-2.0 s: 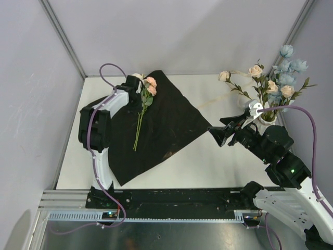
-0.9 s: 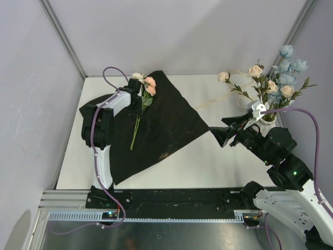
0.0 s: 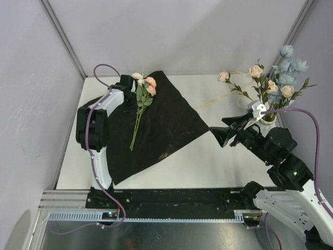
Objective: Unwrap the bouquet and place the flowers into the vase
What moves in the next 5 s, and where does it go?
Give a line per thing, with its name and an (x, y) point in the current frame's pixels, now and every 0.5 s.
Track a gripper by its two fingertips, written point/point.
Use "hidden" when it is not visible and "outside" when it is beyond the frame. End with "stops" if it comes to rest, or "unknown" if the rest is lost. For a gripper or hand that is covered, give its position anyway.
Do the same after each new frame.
cream rose stem: (138, 97) (138, 97) (138, 97) (136, 95) (133, 80) (154, 93) (164, 95) (184, 90) (230, 79) (268, 67) (287, 55)
robot's left gripper: (133, 113)/(136, 112) (136, 116)/(139, 116) (137, 118)/(138, 117) (137, 115)/(137, 115) (133, 98)/(133, 98) (146, 114)/(146, 114) (154, 122)/(154, 122) (152, 124)/(160, 128) (139, 123)/(154, 127) (133, 122)/(149, 126) (130, 122)/(146, 126)
robot's right gripper: (210, 127)/(221, 119) (210, 127)/(221, 119) (211, 127)/(223, 119) (211, 126)/(223, 118) (198, 121)/(208, 116) (167, 111)/(176, 112) (156, 105)/(162, 107) (164, 102)/(164, 102) (219, 96)/(219, 96) (254, 90)/(254, 90) (281, 77)/(281, 77)

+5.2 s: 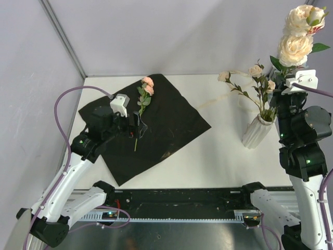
cream rose stem: (296, 50) (292, 60) (287, 69) (281, 76) (275, 83) (272, 87) stops
pink rose stem: (145, 101) (145, 101) (145, 101) (145, 101) (145, 101) (145, 101) (145, 101) (144, 100) (144, 99) (143, 92) (143, 82)
robot's left gripper: (129, 122)/(146, 126) (129, 122)/(146, 126) (128, 122)/(145, 125) (126, 122)/(143, 125) (121, 126)/(139, 127) (130, 110)/(142, 110) (134, 110)/(143, 110) (136, 115)/(143, 115) (141, 115)/(141, 115) (142, 110)/(142, 110) (139, 97)/(139, 97)
robot's right gripper: (280, 75)/(280, 75) (281, 72)/(281, 72) (270, 99)/(271, 100) (265, 103)/(281, 107) (260, 103)/(274, 105) (228, 117)/(237, 113) (219, 123)/(227, 118) (216, 121)/(225, 116) (214, 121)/(222, 116) (208, 121)/(216, 117) (198, 118)/(205, 114)

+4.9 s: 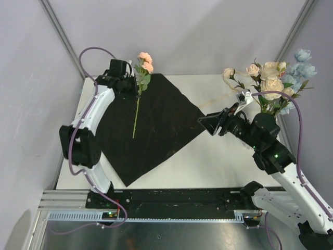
pink rose stem: (142, 81) (152, 92) (163, 102) (162, 99) (161, 96) (199, 83) (246, 71) (275, 63) (289, 57) (292, 55) (284, 64)
robot's left gripper: (140, 97)/(140, 97) (145, 115)/(145, 115) (154, 123)/(154, 123) (155, 123)/(155, 123) (153, 122)/(156, 123) (146, 119)/(159, 123) stops
robot's right gripper: (199, 119)/(206, 115) (186, 116)/(193, 114) (167, 111)/(173, 111) (155, 114)/(160, 114) (155, 113)/(155, 113) (190, 104)/(190, 104) (256, 93)/(256, 93) (281, 89)/(281, 89) (286, 84)/(286, 84) (285, 81)/(285, 81) (279, 92)/(279, 92)

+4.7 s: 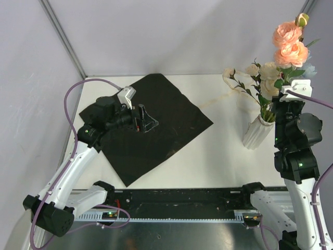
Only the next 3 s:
pink rose stem: (290, 55) (280, 74) (274, 92) (273, 101) (274, 102) (275, 104) (273, 105)
robot's left gripper: (145, 118)/(158, 122) (145, 118)/(157, 122) (144, 118)/(157, 122) (144, 118)/(157, 122) (134, 114)/(149, 118) (131, 113)/(147, 117) (129, 113)/(145, 117)
robot's right gripper: (284, 84)/(284, 84) (272, 101)/(274, 101) (267, 108)/(281, 111) (264, 111)/(287, 116) (247, 101)/(269, 101) (200, 118)/(216, 113) (194, 122)/(209, 120)

